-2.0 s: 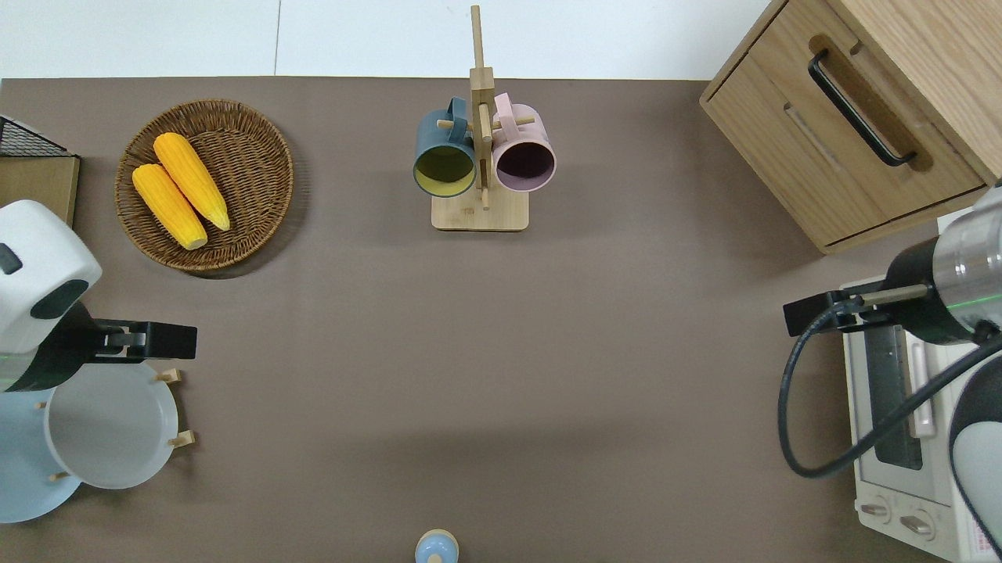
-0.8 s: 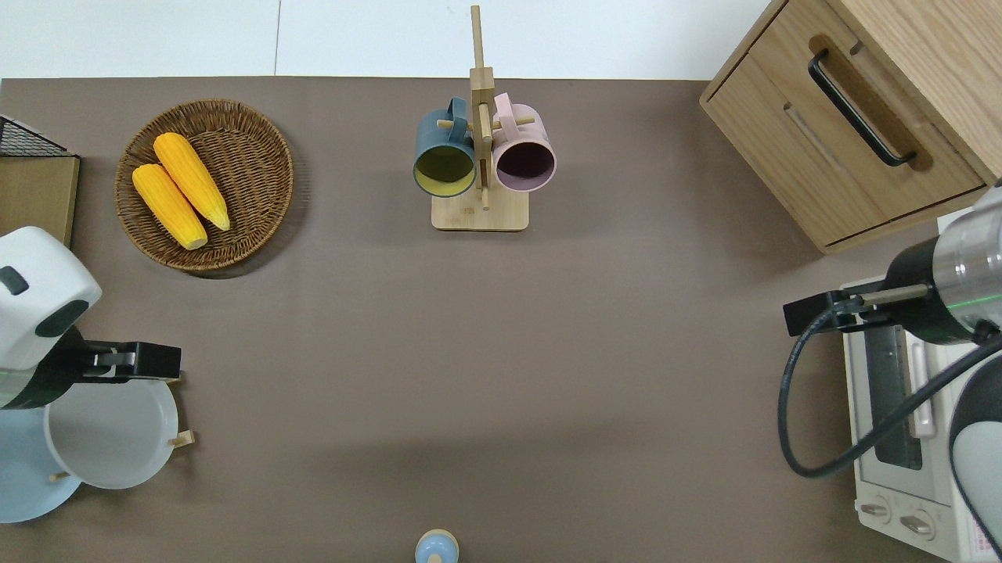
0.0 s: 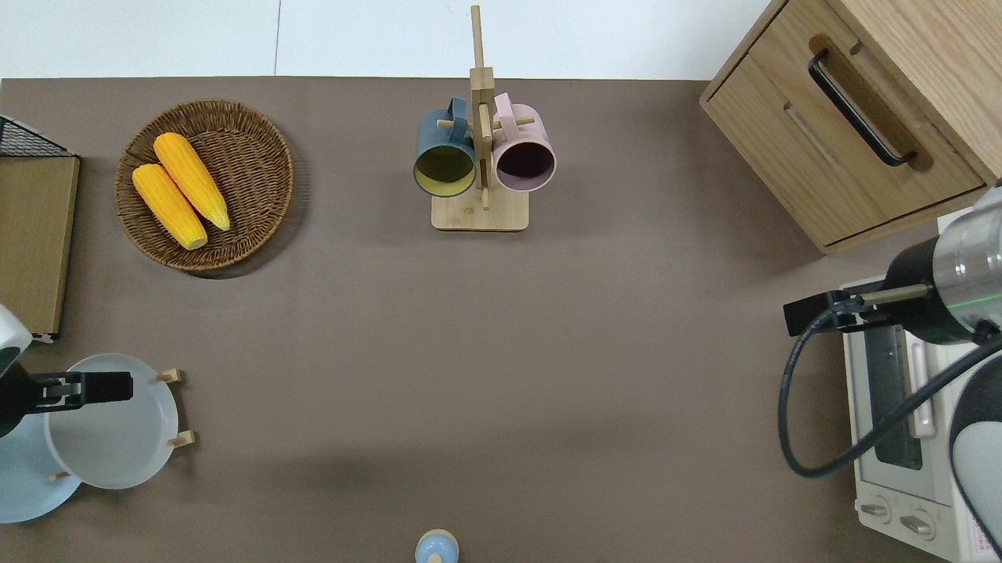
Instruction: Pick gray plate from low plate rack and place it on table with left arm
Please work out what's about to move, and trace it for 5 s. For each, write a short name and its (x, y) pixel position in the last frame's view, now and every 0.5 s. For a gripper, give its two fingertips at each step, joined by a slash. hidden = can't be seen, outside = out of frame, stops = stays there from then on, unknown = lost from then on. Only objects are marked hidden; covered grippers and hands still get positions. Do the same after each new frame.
robot's left gripper: (126, 388)/(41, 398) (114, 385)/(31, 396) (108, 389)/(27, 399) (104, 390)/(26, 400) (110, 392)/(34, 401) (104, 395)/(27, 403) (116, 398)/(41, 405) (112, 400)/(45, 407) (87, 401)/(76, 402) (87, 399)/(78, 400) (79, 398)/(69, 399)

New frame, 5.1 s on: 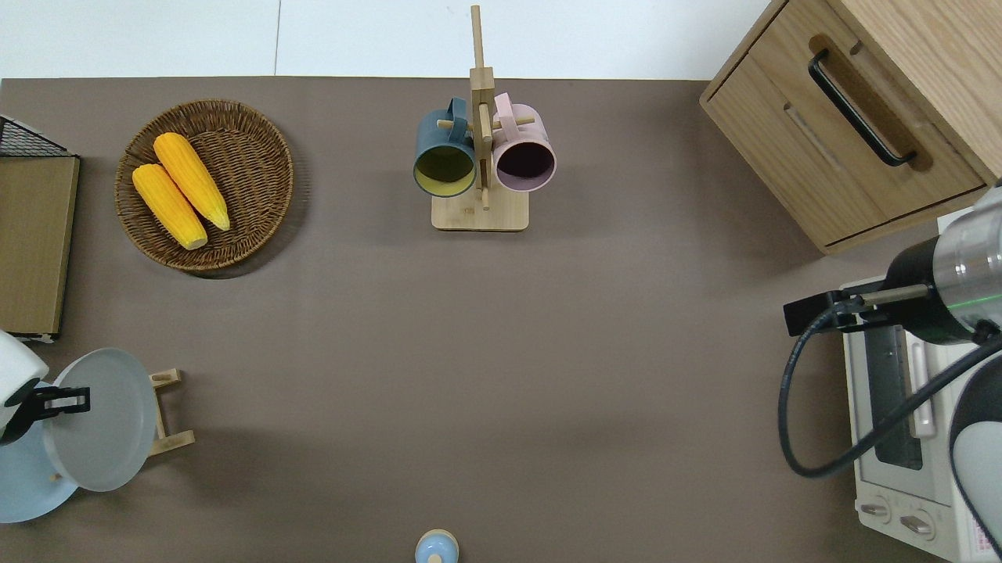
gray plate: (100, 419) (107, 424) (154, 425) (206, 424) (228, 425) (249, 425) (273, 422) (297, 418) (313, 419) (325, 418) (333, 419)
robot's left gripper: (75, 398)/(66, 399) (72, 400)/(62, 401) (125, 401)/(115, 403) (190, 400)/(183, 403) (227, 403)/(221, 405) (229, 403)/(225, 404) (244, 397)/(239, 398) (271, 396)/(267, 397) (287, 398)/(283, 399) (294, 397)/(271, 401) (275, 387)/(234, 390)

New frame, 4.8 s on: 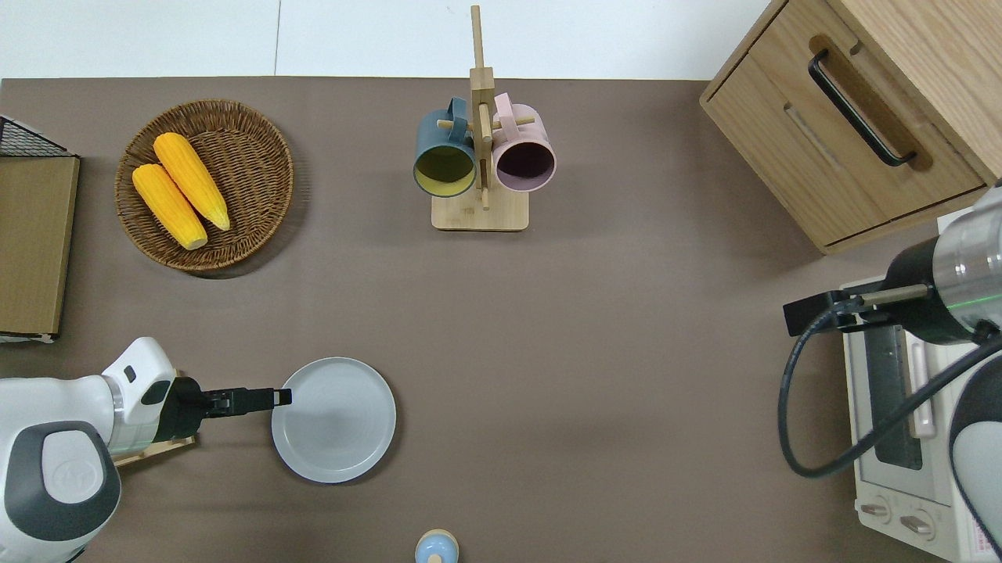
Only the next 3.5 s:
robot's left gripper: (287, 395)/(248, 399) (252, 371)/(204, 377) (195, 344)/(132, 355) (141, 328)/(65, 340) (122, 346)/(26, 349) (143, 347)/(48, 347) (176, 342)/(84, 340) (170, 315)/(81, 316)

